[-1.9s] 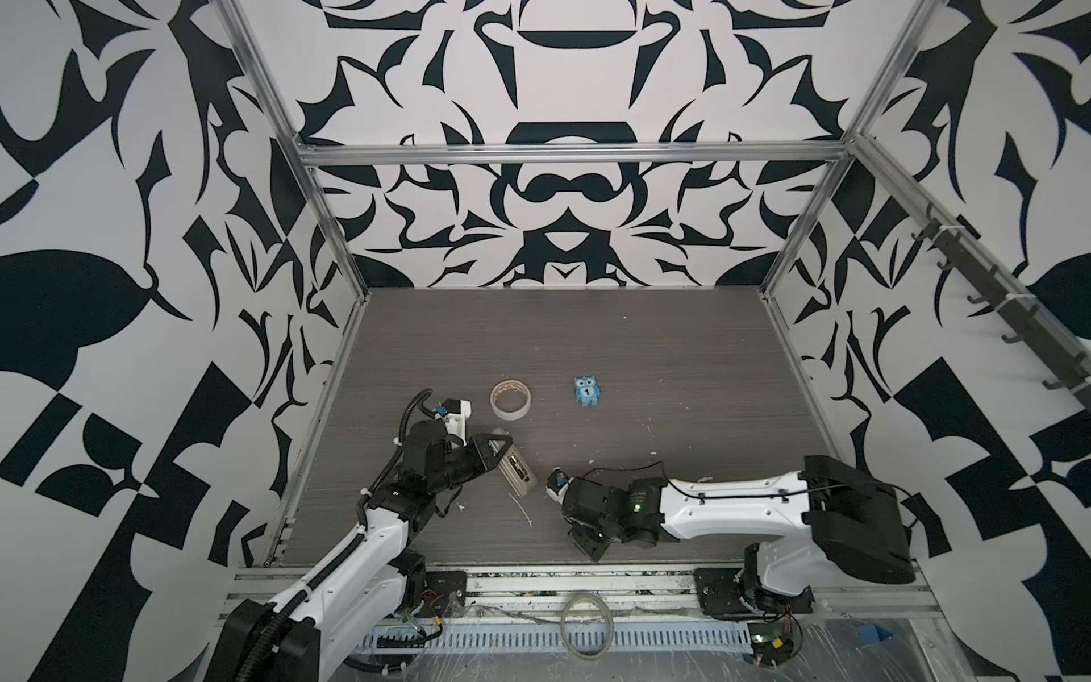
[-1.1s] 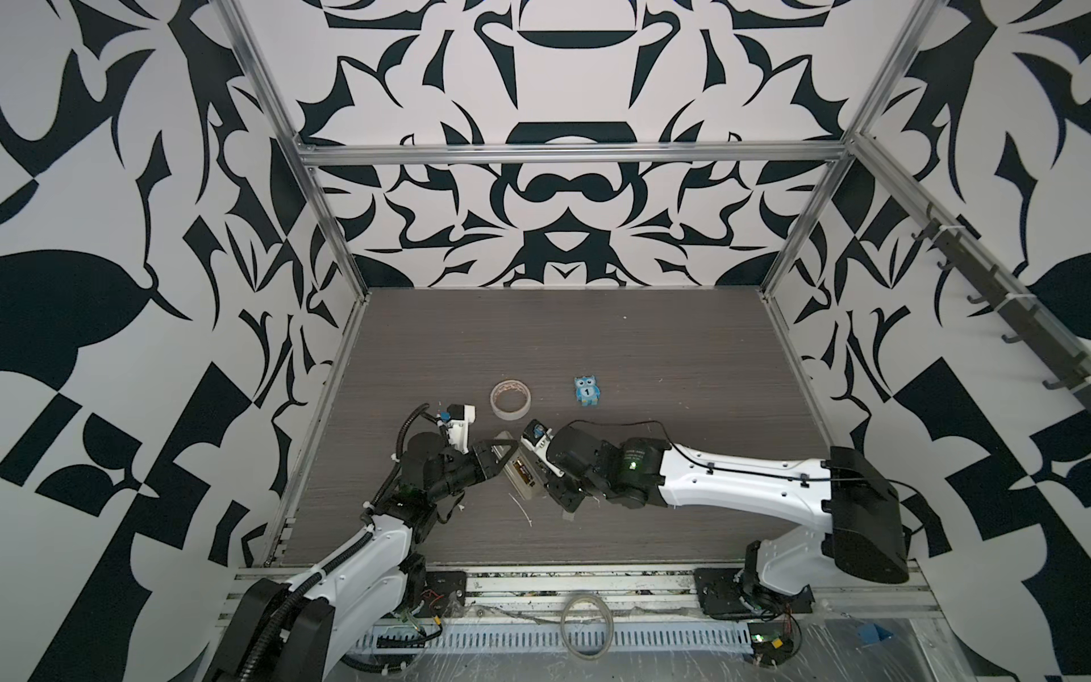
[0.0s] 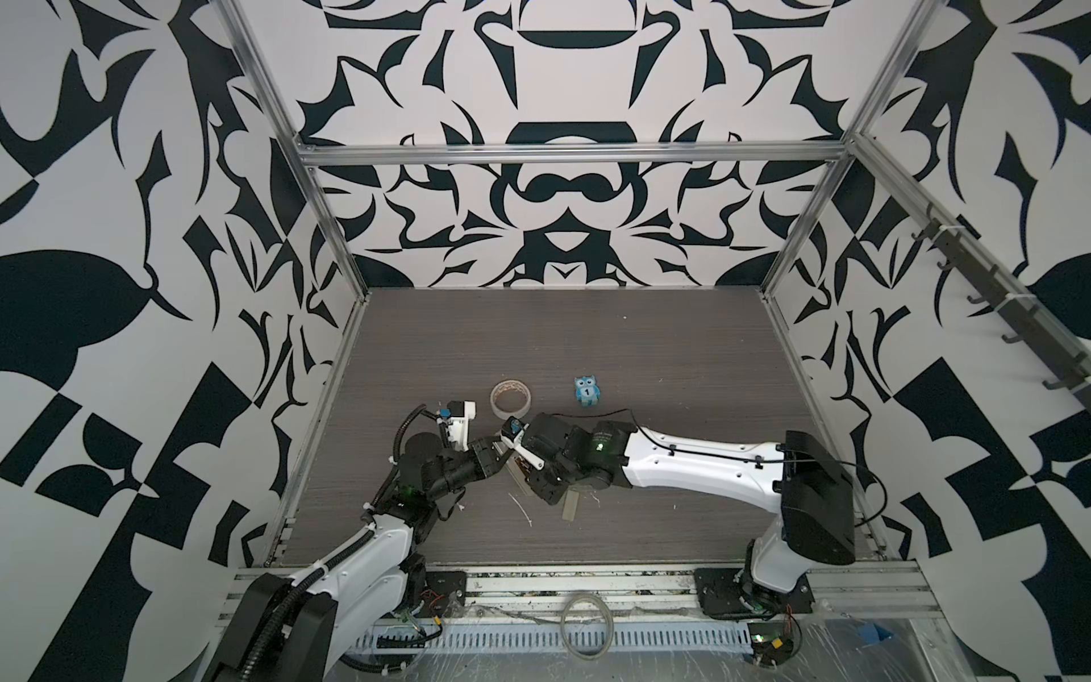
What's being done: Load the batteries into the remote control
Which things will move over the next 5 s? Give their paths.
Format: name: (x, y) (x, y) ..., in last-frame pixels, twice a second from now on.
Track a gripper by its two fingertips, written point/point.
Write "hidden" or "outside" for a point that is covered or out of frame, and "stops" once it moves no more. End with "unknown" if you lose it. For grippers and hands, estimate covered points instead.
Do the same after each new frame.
white remote control: (520, 471) (520, 471) (520, 471) (520, 471) (520, 471) (520, 471) (523, 472) (534, 479) (540, 483) stops
robot's left gripper: (514, 441)/(518, 439) (513, 440)/(518, 439) (513, 441)/(517, 439) (513, 441)/(517, 439) (513, 441)/(517, 439) (514, 442)/(518, 440) (517, 445)/(521, 443) (528, 453)/(531, 452) (538, 460)/(541, 459) stops
robot's right gripper: (533, 476)/(536, 472) (530, 475)/(533, 471) (529, 475)/(532, 471) (528, 475)/(534, 468) (527, 476)/(533, 467) (525, 477)/(536, 463) (524, 466)/(535, 450) (543, 483)/(553, 446) (552, 505)/(551, 473) (555, 505)/(553, 485) (552, 509)/(550, 495)

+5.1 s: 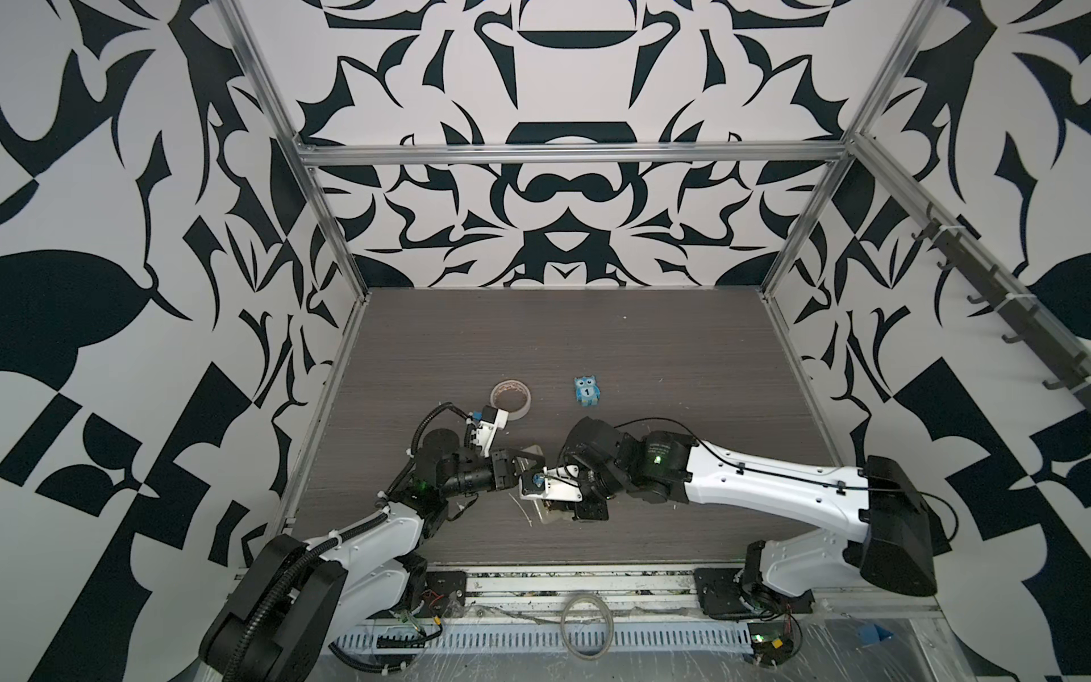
white remote control: (544, 484) (544, 484) (544, 484) (544, 484) (544, 484) (544, 484) (544, 484) (543, 484) (542, 483) (535, 479) (523, 477)
robot's left gripper: (541, 463)/(544, 462) (542, 463)/(545, 462) (542, 462)/(545, 461) (541, 462)/(544, 461) (542, 461)/(546, 460) (542, 461)/(545, 460) (541, 461)/(544, 460) (543, 464)/(547, 463) (543, 462)/(546, 461) (529, 456)/(533, 454) (518, 455)/(523, 453)
robot's right gripper: (551, 509)/(550, 495) (549, 509)/(548, 497) (549, 507)/(548, 497) (548, 504)/(548, 496) (548, 501)/(547, 495) (547, 496)/(546, 493) (545, 492)/(545, 489) (548, 489)/(549, 481) (555, 479)/(555, 470) (568, 487)/(579, 456) (579, 494)/(591, 465)

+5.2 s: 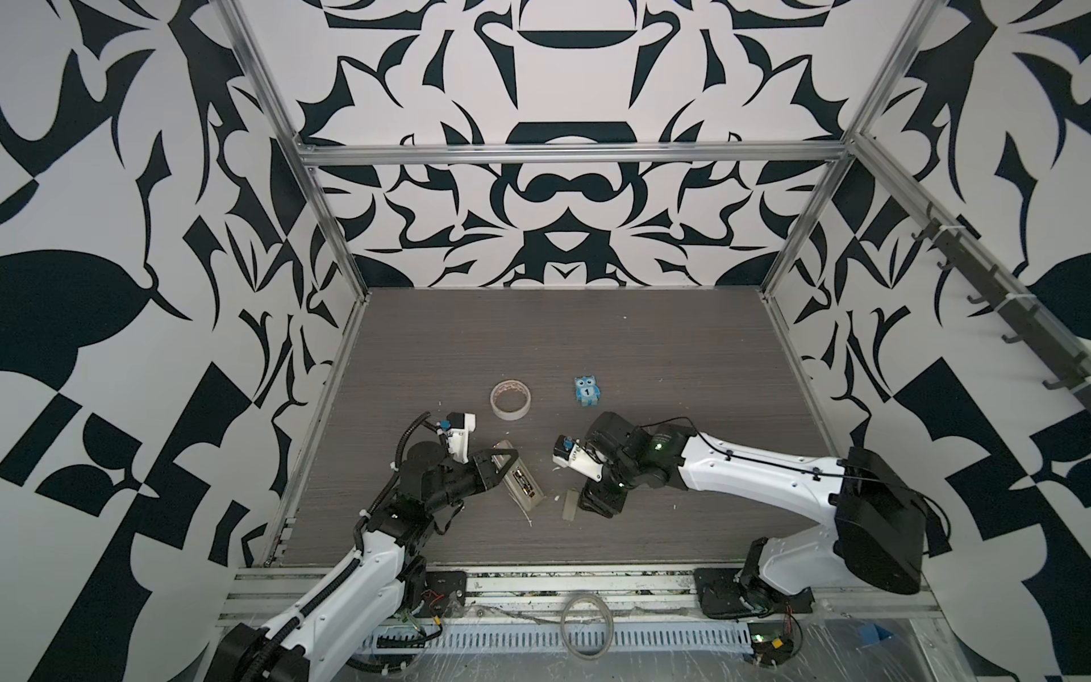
beige battery cover: (571, 505) (571, 505) (571, 505) hidden hidden hidden hidden (563, 479) stops
robot's right gripper: (581, 507)/(592, 480) (576, 528)/(588, 504) (569, 536)/(581, 513) (549, 539)/(560, 515) (538, 525)/(550, 500) (545, 511)/(556, 487) (560, 490)/(573, 468) (570, 495)/(582, 474) (567, 493)/(578, 475) stops

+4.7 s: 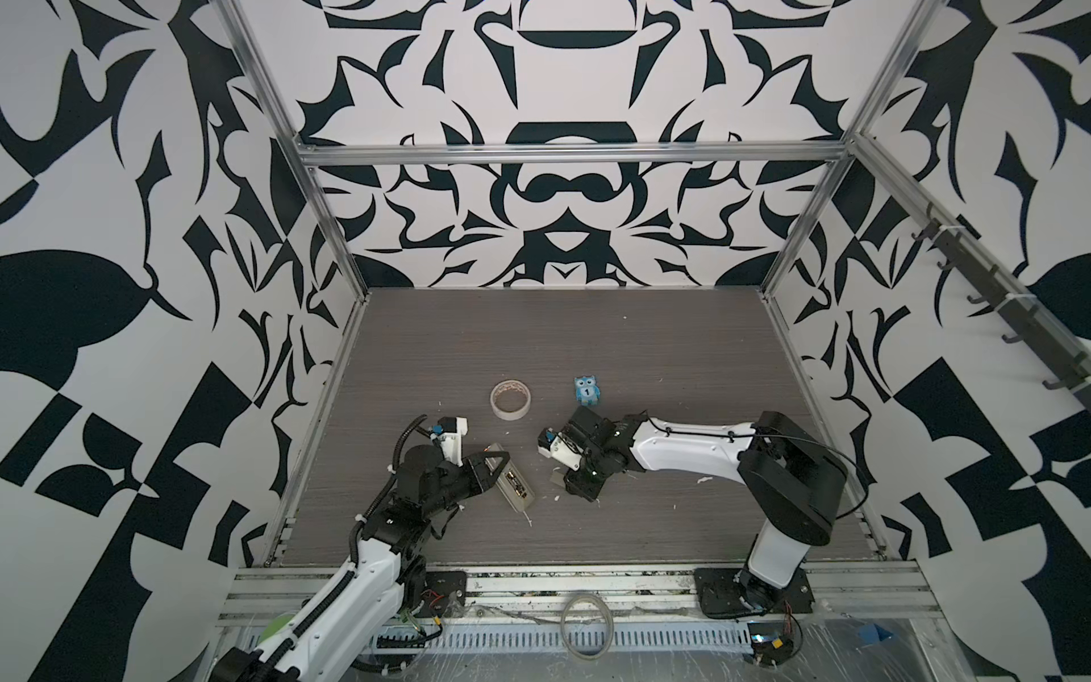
beige battery cover: (561, 479) (561, 479) (558, 468) (541, 464) (526, 465) (519, 466) stops
robot's right gripper: (568, 492)/(575, 480) (569, 491)/(574, 482) (563, 477)/(568, 468) (547, 476)/(553, 467) (530, 472)/(536, 463) (527, 477)/(533, 468) stops

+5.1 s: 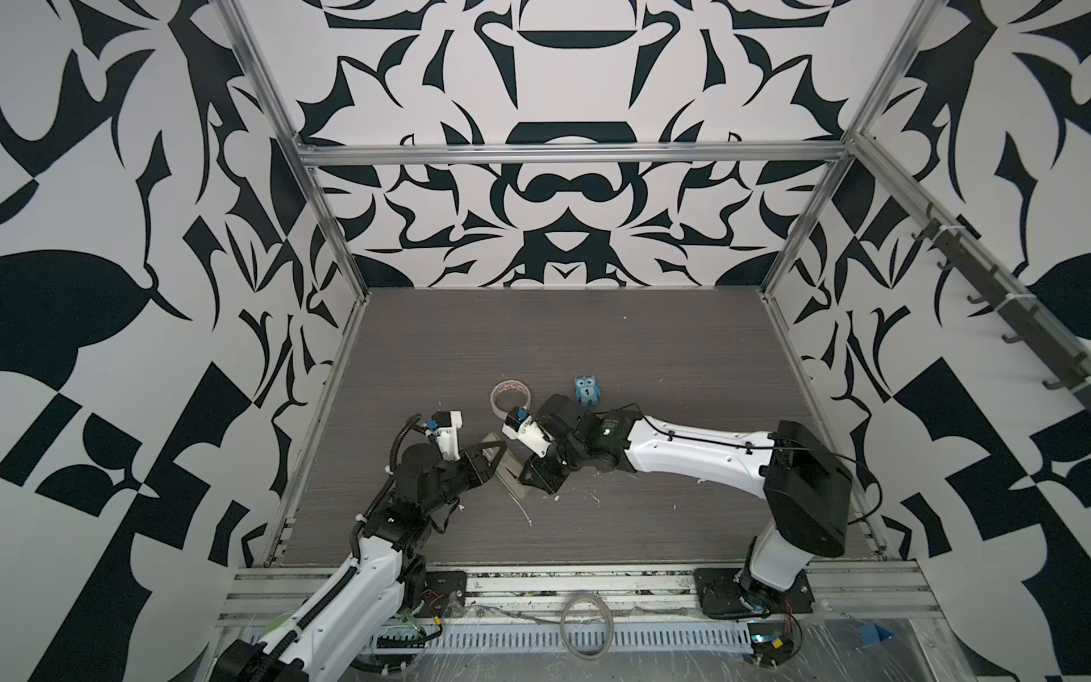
robot's right gripper: (521, 482)/(527, 474) (520, 484)/(527, 476) (518, 486)/(530, 471) (517, 484)/(533, 464) (522, 477)/(537, 458) (524, 479)/(538, 461) (525, 481)/(538, 465) (522, 485)/(535, 469) (521, 484)/(536, 463) (512, 482)/(533, 451) (509, 485)/(529, 459)

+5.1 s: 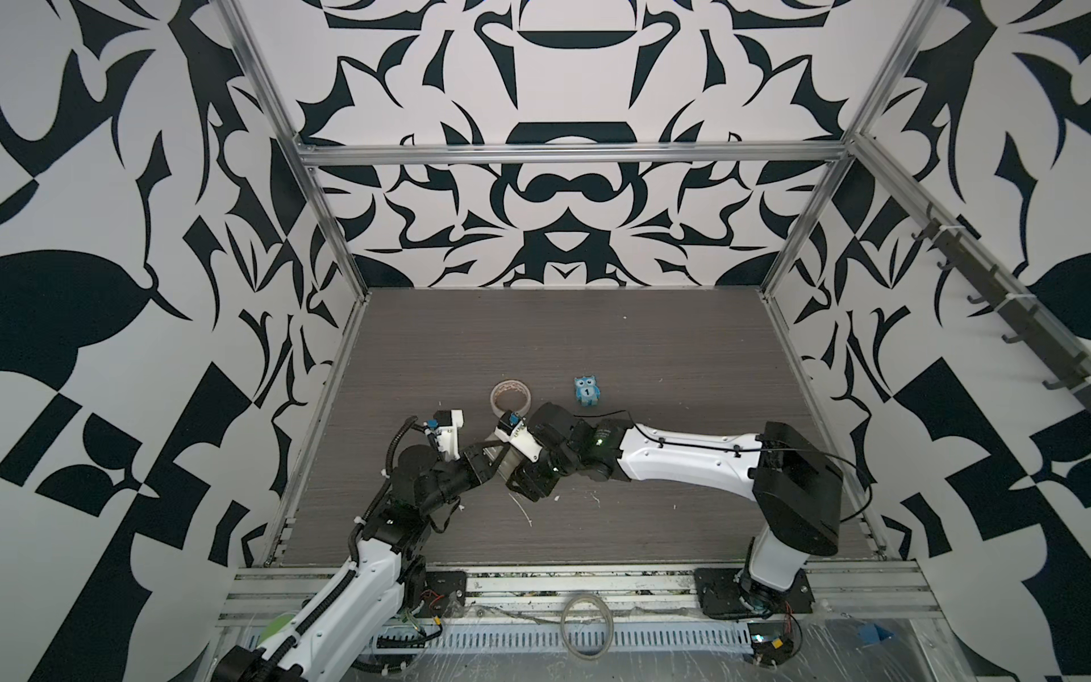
white remote control: (511, 465) (512, 463) (519, 457) (530, 445) (528, 452) (527, 454) (527, 455) (527, 455) (518, 450) (495, 450) (489, 464)
beige battery cover: (516, 474) (518, 471) (524, 464) (535, 452) (533, 461) (532, 462) (532, 464) (532, 464) (527, 457) hidden hidden
robot's left gripper: (504, 446)/(509, 444) (503, 444)/(508, 442) (502, 445)/(514, 440) (515, 440)/(525, 444) (534, 443)/(540, 453) (534, 442)/(540, 452) (534, 440)/(538, 451) (534, 439)/(538, 449) (525, 431)/(533, 439) (489, 439)/(509, 436) (478, 462)/(500, 458)
robot's right gripper: (509, 484)/(527, 460) (509, 481)/(523, 463) (523, 479)/(536, 462) (533, 467)/(542, 451) (531, 476)/(534, 458) (532, 475)/(534, 457) (535, 477)/(535, 460) (536, 475)/(535, 458) (540, 476)/(547, 443) (549, 464)/(564, 426) (554, 461)/(572, 424)

